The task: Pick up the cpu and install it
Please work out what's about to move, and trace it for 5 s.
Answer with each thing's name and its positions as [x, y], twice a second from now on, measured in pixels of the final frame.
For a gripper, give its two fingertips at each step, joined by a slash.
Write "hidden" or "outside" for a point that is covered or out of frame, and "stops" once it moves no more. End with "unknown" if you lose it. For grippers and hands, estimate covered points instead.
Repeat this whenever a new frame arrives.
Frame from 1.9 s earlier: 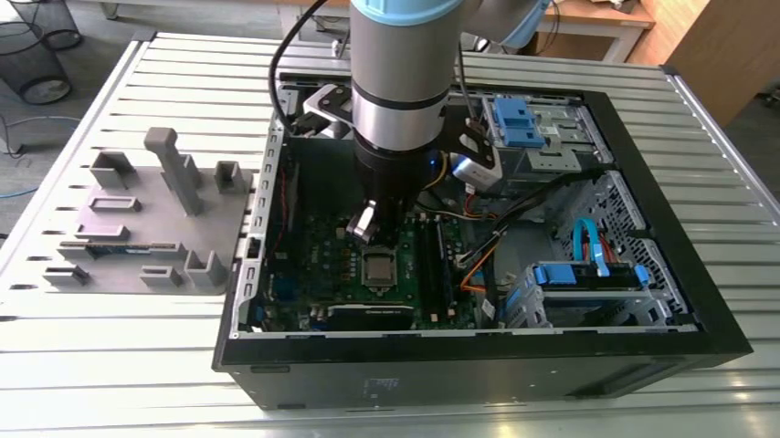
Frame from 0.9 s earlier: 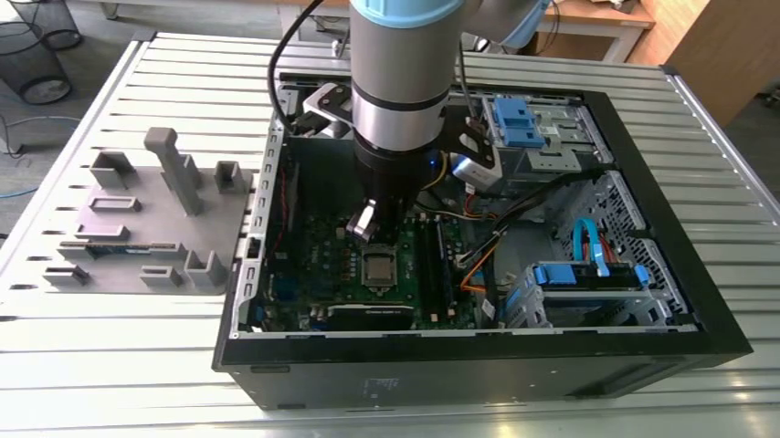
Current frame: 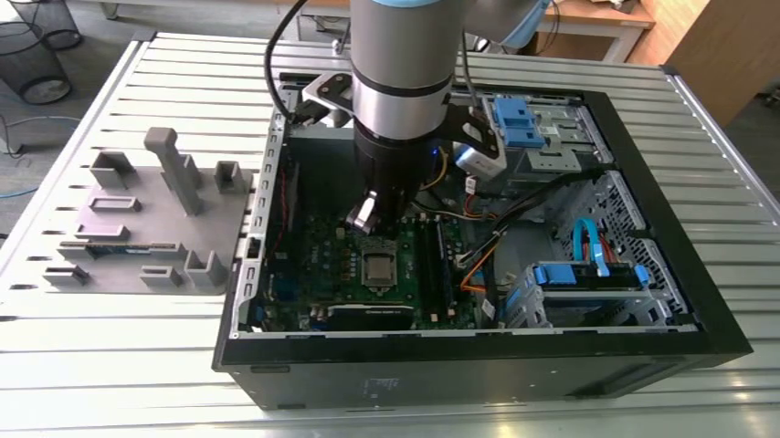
gripper: [392, 237]/[392, 238] [392, 235]/[392, 235] [392, 230]/[391, 230] [392, 225]/[392, 226] [397, 224]/[397, 225] [405, 223]/[405, 224] [416, 221]/[416, 221] [419, 213]/[419, 213] stops

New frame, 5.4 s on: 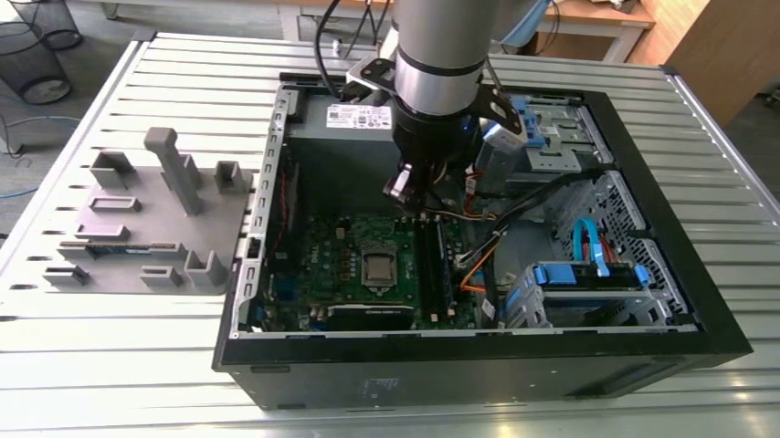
gripper: [418, 210]/[418, 210] [415, 211]/[415, 211] [414, 211]/[414, 211] [414, 212]/[413, 212] [414, 213]/[414, 214] [414, 215]/[414, 216] [414, 218]/[414, 218] [413, 222]/[413, 222] [413, 226]/[412, 226] [412, 230]/[412, 230] [412, 233]/[412, 233]

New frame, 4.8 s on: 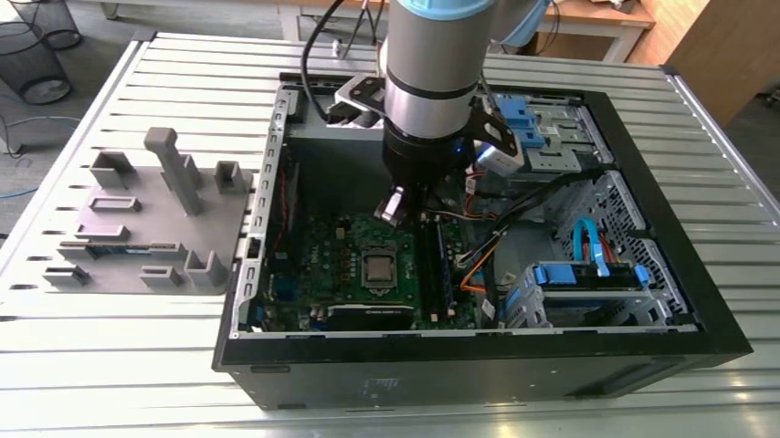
gripper: [412, 231]/[412, 231] [412, 237]/[412, 237] [412, 242]/[411, 242] [411, 247]/[411, 247] [411, 249]/[411, 250] [411, 250]/[411, 250] [411, 250]/[410, 250] [411, 250]/[410, 250] [409, 251]/[409, 251] [406, 253]/[406, 254] [404, 256]/[404, 256]

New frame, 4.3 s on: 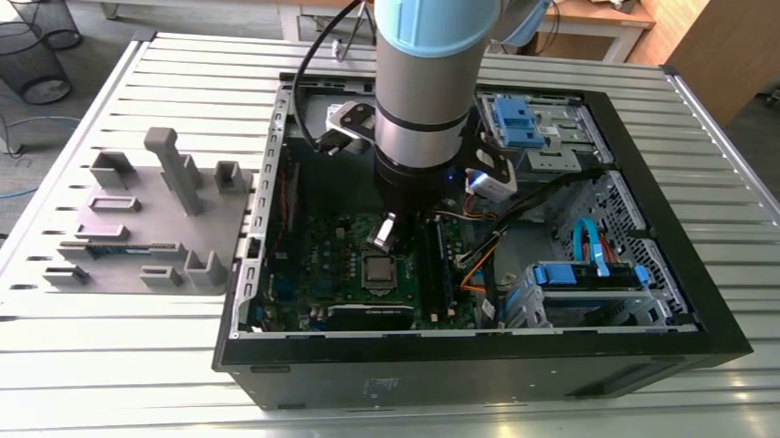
gripper: [408, 252]/[407, 253] [404, 255]/[404, 255] [404, 258]/[403, 258] [403, 261]/[403, 262] [403, 263]/[403, 264] [403, 264]/[402, 265] [402, 267]/[402, 268] stops

